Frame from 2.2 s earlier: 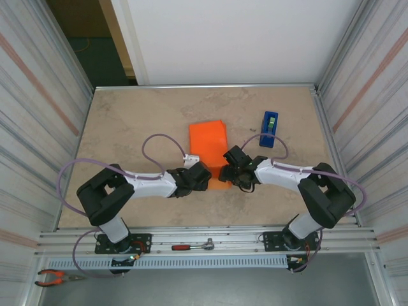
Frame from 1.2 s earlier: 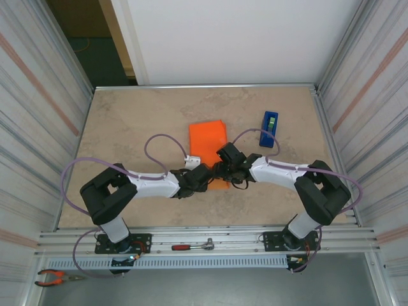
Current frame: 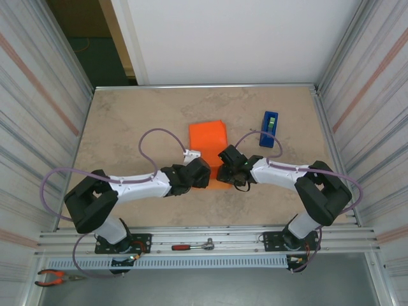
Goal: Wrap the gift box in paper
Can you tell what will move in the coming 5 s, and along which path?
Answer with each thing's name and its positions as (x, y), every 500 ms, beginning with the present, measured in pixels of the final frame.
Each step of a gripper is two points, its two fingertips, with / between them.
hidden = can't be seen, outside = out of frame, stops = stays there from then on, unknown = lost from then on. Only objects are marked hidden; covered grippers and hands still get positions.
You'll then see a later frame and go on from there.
robot's left gripper: (183, 169)/(204, 174) (182, 169)/(202, 173) (183, 169)/(202, 173) (191, 172)/(202, 174) (191, 174)/(199, 176) (191, 177)/(195, 178) (191, 179)/(194, 179) (193, 179)/(193, 179) (189, 176)/(198, 178) (181, 164)/(203, 171) (179, 153)/(199, 164)
robot's right gripper: (221, 176)/(230, 178) (222, 175)/(231, 177) (223, 175)/(230, 177) (224, 176)/(227, 177) (218, 174)/(233, 177) (225, 175)/(226, 176) (220, 174)/(232, 177) (227, 178)/(228, 179) (221, 174)/(234, 178) (218, 174)/(238, 178) (219, 169)/(240, 175)

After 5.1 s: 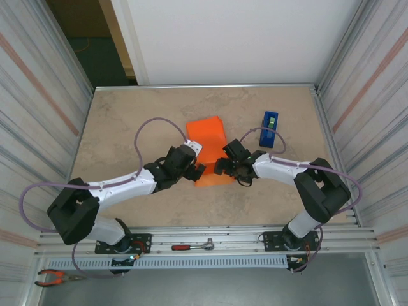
robot's left gripper: (181, 152)/(200, 164) (197, 147)/(210, 166) (197, 149)/(208, 168) (196, 148)/(207, 165) (196, 149)/(206, 166) (196, 149)/(206, 166) (197, 149)/(207, 166) (198, 150)/(208, 166) (198, 150)/(207, 166) (197, 151)/(207, 168) (194, 148)/(205, 165)
robot's right gripper: (219, 169)/(240, 175) (230, 169)/(251, 176) (227, 169)/(247, 176) (224, 171)/(239, 177) (221, 170)/(231, 173) (223, 171)/(228, 173) (220, 168)/(231, 172) (221, 169)/(229, 171) (222, 171)/(230, 173) (225, 168)/(233, 171) (225, 168)/(233, 171)

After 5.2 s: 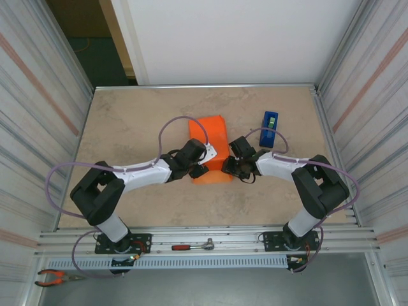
robot's right gripper: (225, 169)/(233, 171) (227, 171)/(235, 173) (227, 174)/(233, 176) (229, 174)/(229, 174) (226, 172)/(226, 172) (221, 166)/(221, 166) (215, 165)/(216, 166) (213, 165)/(219, 168) (233, 171)/(233, 171) (225, 174)/(225, 174) (220, 172)/(220, 172)

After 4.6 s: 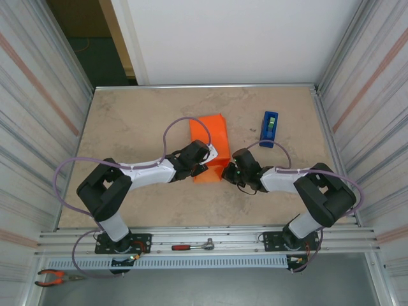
robot's left gripper: (194, 151)/(202, 164) (194, 151)/(202, 164) (194, 151)/(202, 164) (194, 151)/(202, 164) (194, 151)/(202, 164) (195, 138)/(209, 152) (180, 149)/(198, 158) (176, 154)/(194, 161) (175, 156)/(194, 163) (173, 155)/(193, 162) (166, 159)/(184, 160)
robot's right gripper: (223, 173)/(223, 173) (219, 172)/(219, 172) (231, 168)/(231, 168) (230, 166)/(230, 166) (218, 167)/(218, 167) (214, 171)/(214, 171) (214, 176)/(214, 176) (212, 178)/(212, 178) (211, 180)/(211, 180) (216, 180)/(216, 180) (229, 176)/(229, 176)

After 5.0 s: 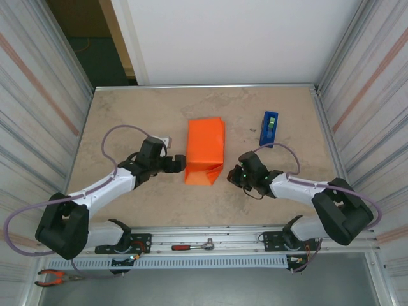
robot's left gripper: (166, 159)/(184, 160) (168, 165)/(185, 165) (168, 169)/(184, 168) (169, 170)/(184, 169) (173, 173)/(182, 172) (179, 177)/(188, 177) (182, 179)/(189, 179) (187, 175)/(188, 176) (194, 170)/(195, 170) (201, 169)/(208, 168) (188, 161)/(195, 162)
robot's right gripper: (229, 176)/(229, 176) (218, 168)/(218, 168) (217, 173)/(217, 173) (214, 174)/(214, 174) (214, 174)/(214, 174) (214, 174)/(214, 174) (214, 174)/(214, 174) stops

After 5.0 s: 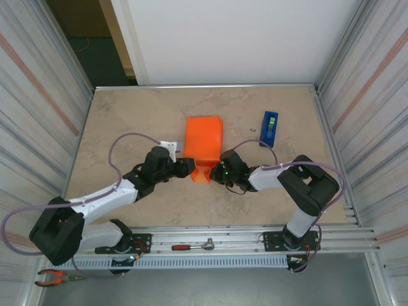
robot's left gripper: (188, 162)/(195, 162) (186, 178)/(186, 178) (196, 173)/(196, 173) (198, 174)/(198, 174) (200, 175)/(201, 175) (199, 174)/(200, 174) (183, 169)/(187, 169) (187, 171)/(187, 171) (192, 172)/(192, 172) (192, 167)/(193, 167) (183, 150)/(185, 150)
robot's right gripper: (211, 174)/(211, 174) (211, 174)/(211, 174) (211, 174)/(211, 174) (211, 174)/(211, 174) (210, 176)/(210, 176) (212, 175)/(212, 175) (213, 167)/(213, 167) (212, 175)/(212, 175) (209, 169)/(209, 169) (217, 157)/(217, 157) (214, 151)/(214, 151)

